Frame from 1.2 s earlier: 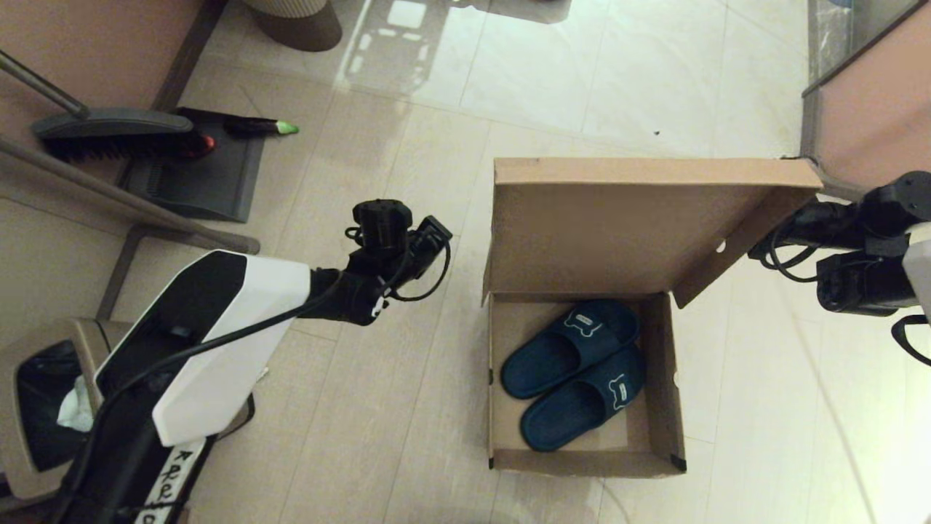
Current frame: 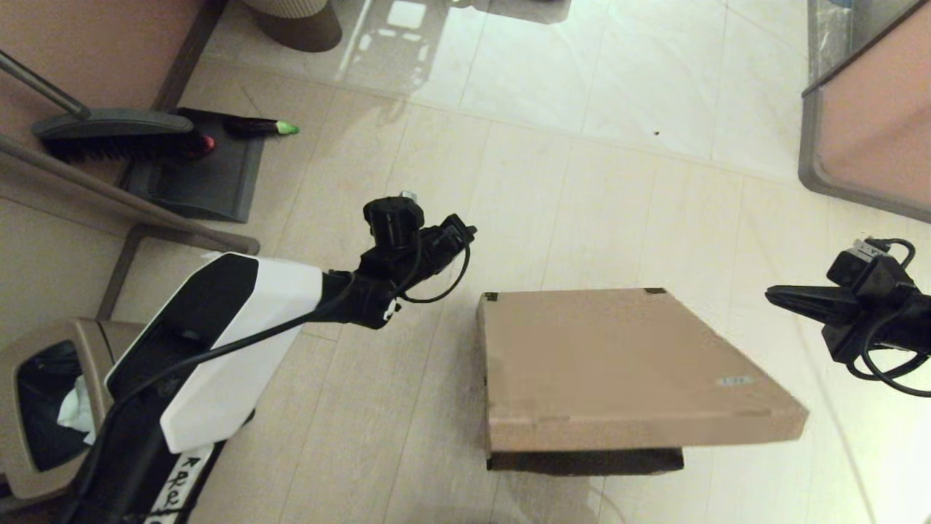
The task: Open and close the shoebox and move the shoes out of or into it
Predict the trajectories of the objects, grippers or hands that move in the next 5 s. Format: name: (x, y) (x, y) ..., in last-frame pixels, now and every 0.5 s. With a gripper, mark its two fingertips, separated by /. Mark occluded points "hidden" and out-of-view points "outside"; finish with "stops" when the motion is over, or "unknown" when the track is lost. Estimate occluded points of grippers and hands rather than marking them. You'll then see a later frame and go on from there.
brown cardboard shoebox: (618, 380) (594, 383) (586, 384) (586, 384) (585, 385) (575, 386) (546, 388) (517, 389) (503, 390) stops
robot's left gripper: (476, 234)/(477, 233) (480, 252)/(481, 251) (447, 269)/(449, 268) (434, 302)/(435, 302) (430, 316)/(432, 316) (424, 338)/(426, 338) (373, 342)/(375, 342) (363, 365)/(365, 365) (337, 373)/(339, 373) (279, 412)/(281, 412) (152, 429)/(155, 428)
robot's right gripper: (773, 290)/(772, 293) (784, 294)/(783, 296) (738, 271)/(737, 272) (720, 323)/(721, 324) (712, 359)/(713, 359) (644, 380)/(645, 380) (610, 389)/(611, 389) (624, 392)/(625, 392) (632, 415)/(634, 415) (680, 488)/(682, 488) (805, 487)/(808, 486)

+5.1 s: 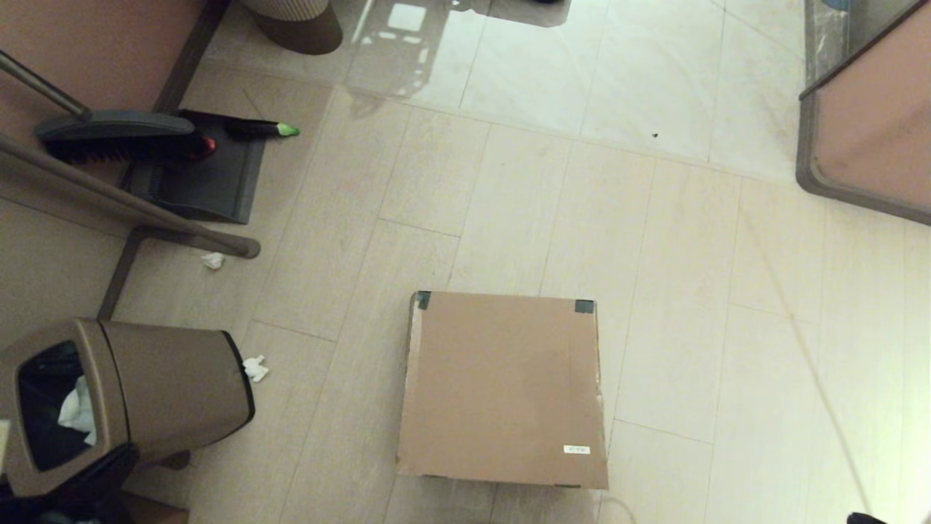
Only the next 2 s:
robot's left gripper: (124, 449)/(128, 449) outside outside outside outside
robot's right gripper: (849, 513)/(851, 512) outside outside outside outside

